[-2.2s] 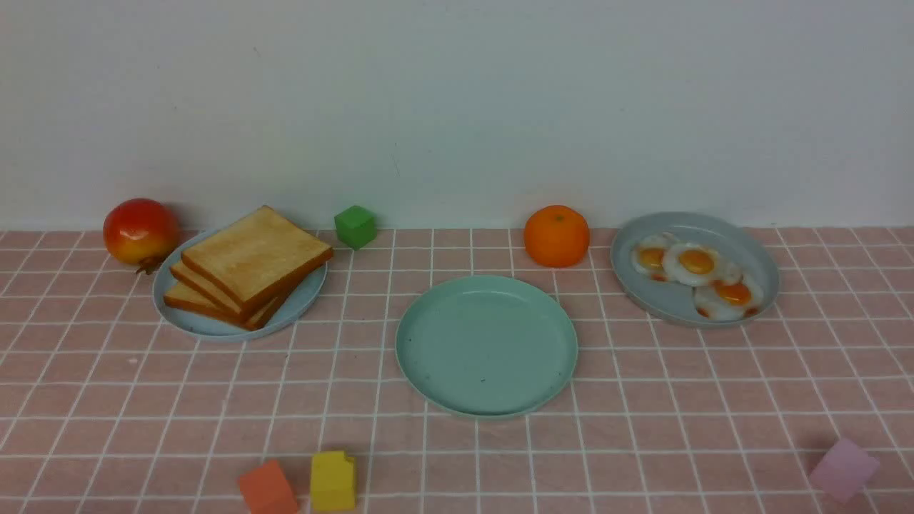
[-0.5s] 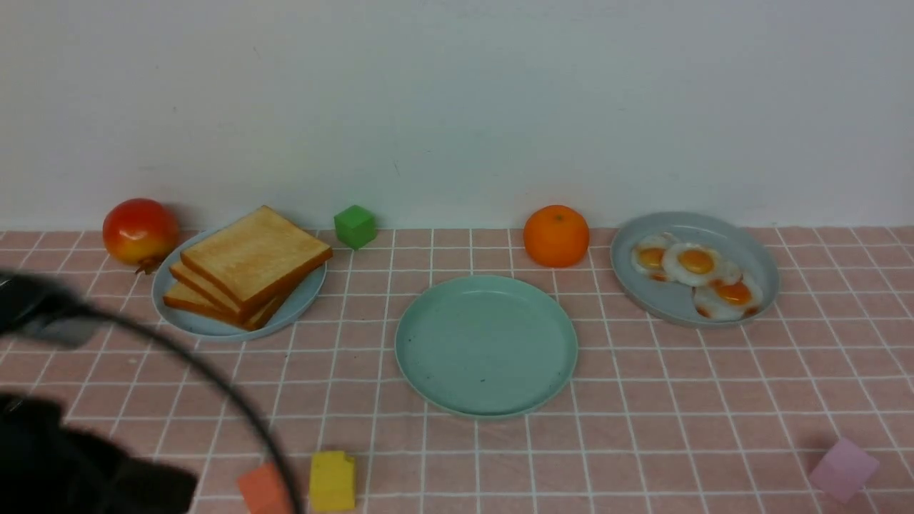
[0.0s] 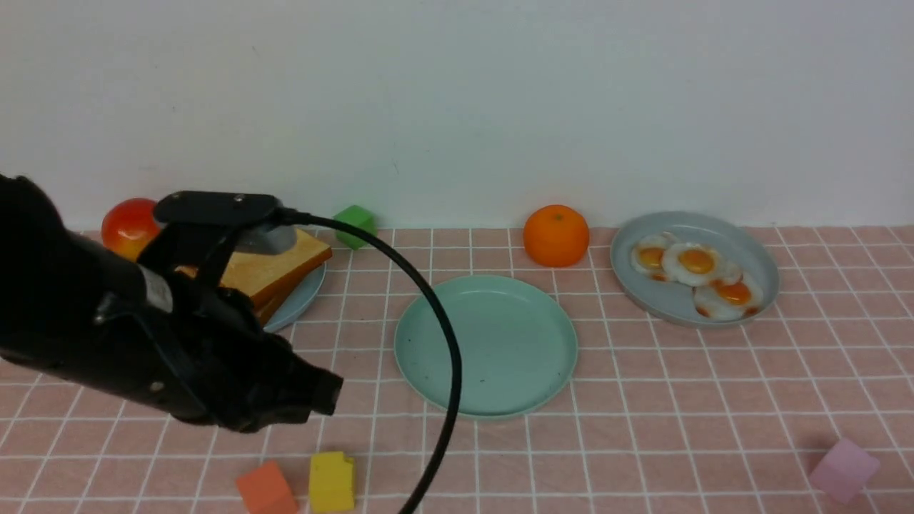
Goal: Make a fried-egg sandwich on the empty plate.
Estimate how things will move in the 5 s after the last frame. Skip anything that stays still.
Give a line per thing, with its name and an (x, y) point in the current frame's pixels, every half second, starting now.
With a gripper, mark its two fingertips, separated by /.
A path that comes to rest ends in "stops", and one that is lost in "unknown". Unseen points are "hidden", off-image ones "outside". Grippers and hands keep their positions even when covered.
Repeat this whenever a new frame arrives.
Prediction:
toast slice: (257, 256) (257, 256) (257, 256) (257, 256) (257, 254) (263, 217) (360, 230) (489, 338) (488, 351) stops
robot's left gripper: (301, 407)/(301, 407) (281, 311)/(281, 311) (268, 257)/(270, 257) (251, 254)/(289, 278) (259, 268)/(286, 289) (271, 258)/(278, 263) (427, 228)/(435, 235) (495, 359)/(501, 366) (498, 325)/(540, 365) (399, 166)/(399, 166) (172, 470)/(172, 470)
robot's right gripper: outside outside outside outside outside outside outside outside outside (839, 375)/(860, 367) (748, 261)/(786, 240)

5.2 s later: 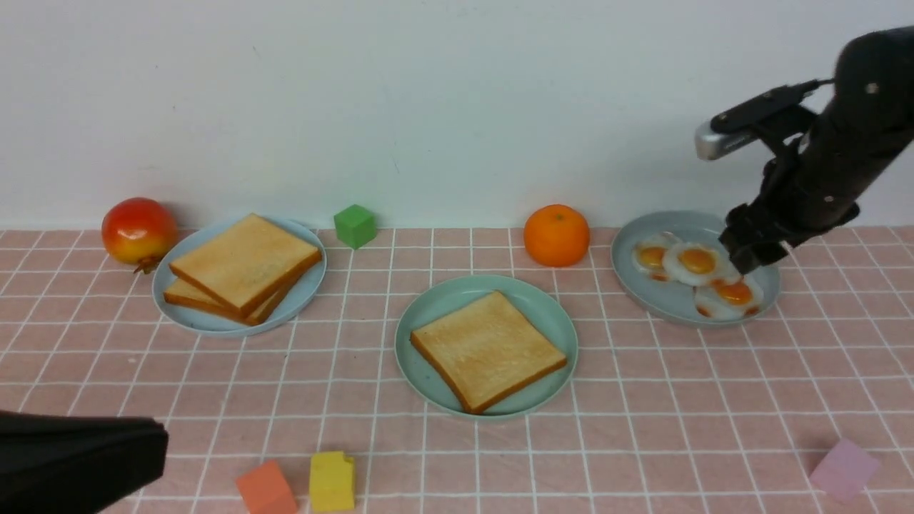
fried egg: (700, 264) (699, 263) (699, 262) (697, 261) (695, 260) (688, 264) (681, 270) stops
robot's left gripper: (157, 448)/(157, 448) (167, 437)/(167, 437) (168, 434)/(168, 434) (170, 435)/(170, 435) (170, 428)/(170, 428) (170, 428)/(170, 428) (170, 428)/(170, 428) (152, 438)/(152, 438) (150, 447)/(150, 447) (150, 445)/(151, 446) (156, 425)/(157, 426)
robot's right gripper: (734, 265)/(779, 240) (708, 286)/(750, 259) (705, 295)/(740, 270) (709, 282)/(742, 255) (698, 282)/(729, 254) (684, 284)/(707, 262) (703, 260)/(714, 252) (725, 212)/(727, 211) (660, 277)/(698, 246) (665, 273)/(705, 248) (668, 273)/(710, 253)

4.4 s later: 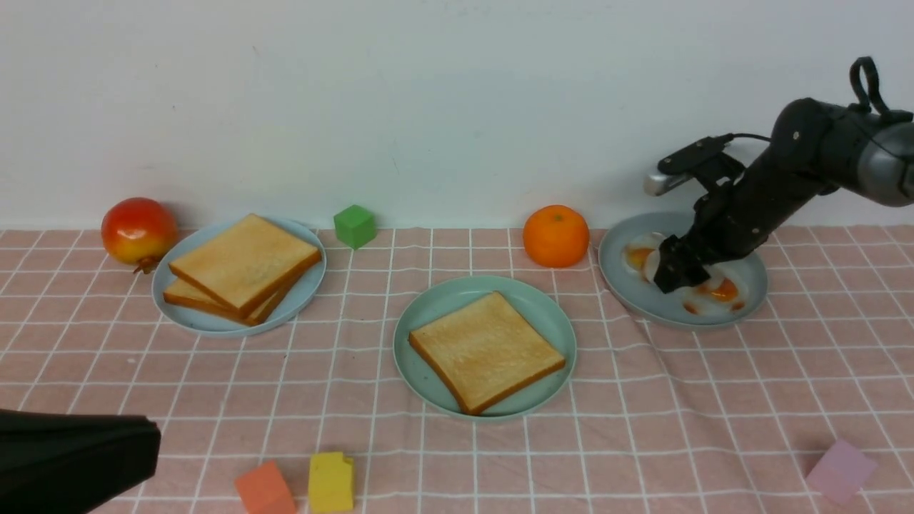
fried egg: (681, 270) (681, 270) (681, 270) (680, 271) (679, 271) (678, 272) (681, 266) (716, 243) (603, 290) (499, 320) (485, 337)
fried egg: (715, 293) (715, 293) (715, 293) (715, 293) (715, 293) (709, 299) (699, 306) stops
robot's left gripper: (150, 446)/(150, 446) (150, 428)/(151, 429) (166, 425)/(168, 427) (161, 410)/(163, 413) (163, 392)/(165, 394) (154, 382)/(156, 385) (153, 381)/(156, 384) (145, 373)/(149, 377) (139, 366)/(143, 370) stops
robot's right gripper: (662, 283)/(702, 256) (669, 267)/(712, 246) (660, 256)/(703, 250) (676, 249)/(716, 245) (661, 248)/(698, 247) (671, 254)/(683, 252) (699, 259)/(700, 259) (733, 228)/(734, 228) (645, 206)/(646, 206) (501, 281)/(503, 280) (492, 308)/(498, 305)

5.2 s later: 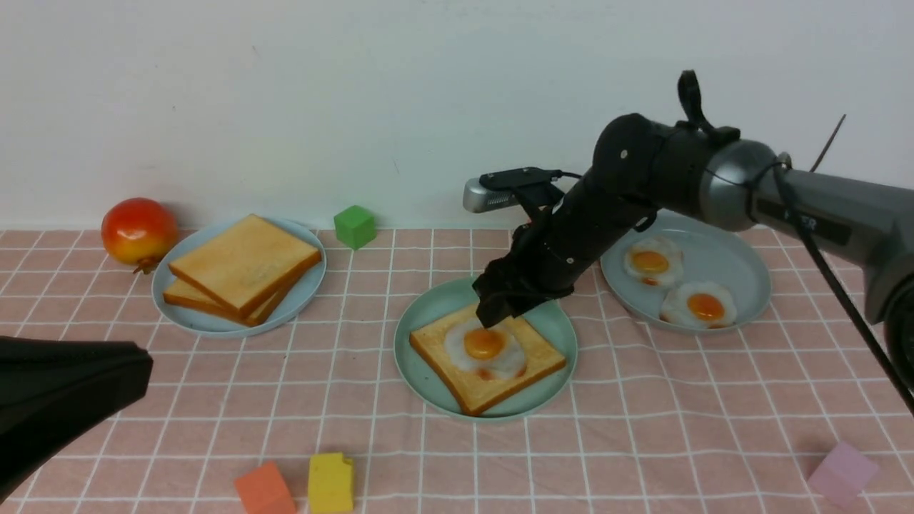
robot's left gripper: (138, 367)/(143, 372) (253, 353)/(253, 353) (236, 282)/(236, 282) (248, 277)/(261, 282) (233, 264)/(262, 274) (226, 270)/(252, 280) (196, 248)/(221, 255) (204, 241)/(229, 248) (229, 256)/(257, 268) (247, 268)/(279, 285) (249, 276)/(274, 291)
robot's right gripper: (482, 317)/(506, 307) (631, 263)/(640, 259) (783, 409)/(784, 408) (804, 440)/(806, 439) (795, 419)/(797, 418) (795, 419)/(797, 417) (793, 413)/(796, 412) stops

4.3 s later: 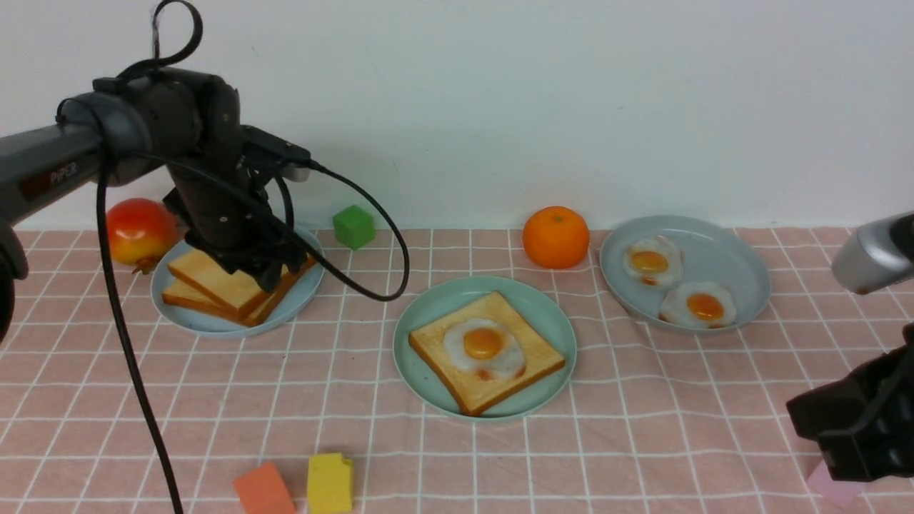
toast slice: (246, 264) (250, 259) (254, 254) (306, 245) (441, 298) (479, 330) stops
robot's left gripper: (241, 268)/(272, 284) (247, 276)/(277, 295) (261, 282)/(266, 285) (312, 228)/(314, 229) (491, 338)/(492, 339) (495, 359)/(497, 362) (491, 344)/(520, 376) (470, 112)/(470, 112) (72, 352)/(72, 352) (108, 480)/(108, 480) (111, 484)/(111, 484)
robot's right gripper: (792, 413)/(797, 411) (793, 413)/(798, 410) (793, 412)/(799, 409) (800, 414)/(807, 410) (850, 418)/(857, 414) (851, 420)/(858, 416) (850, 419)/(858, 414) (843, 419)/(852, 414) (857, 416)/(857, 416) (857, 434)/(858, 433) outside

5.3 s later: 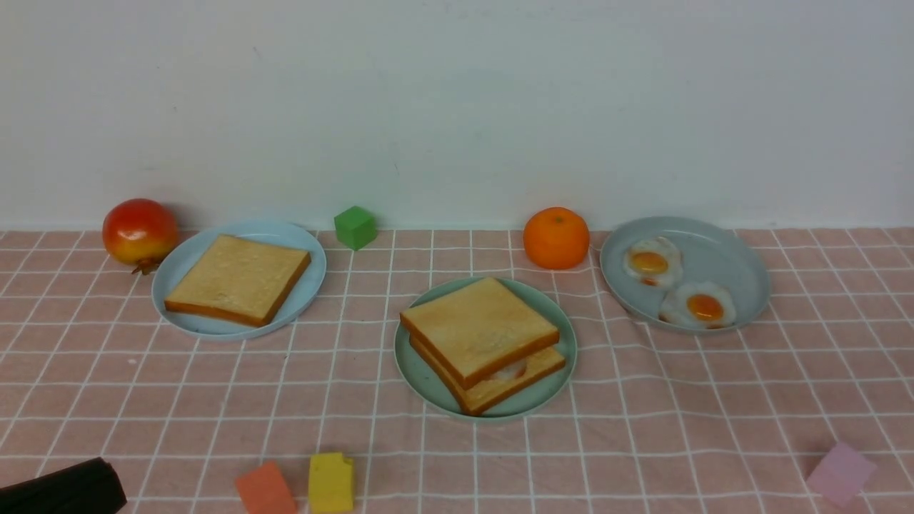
robot's left gripper: (111, 484)/(111, 484) (111, 484)/(112, 484) (115, 484)/(116, 486) (114, 485)/(117, 487) (114, 486)/(118, 491) (26, 460)/(26, 460) outside stops

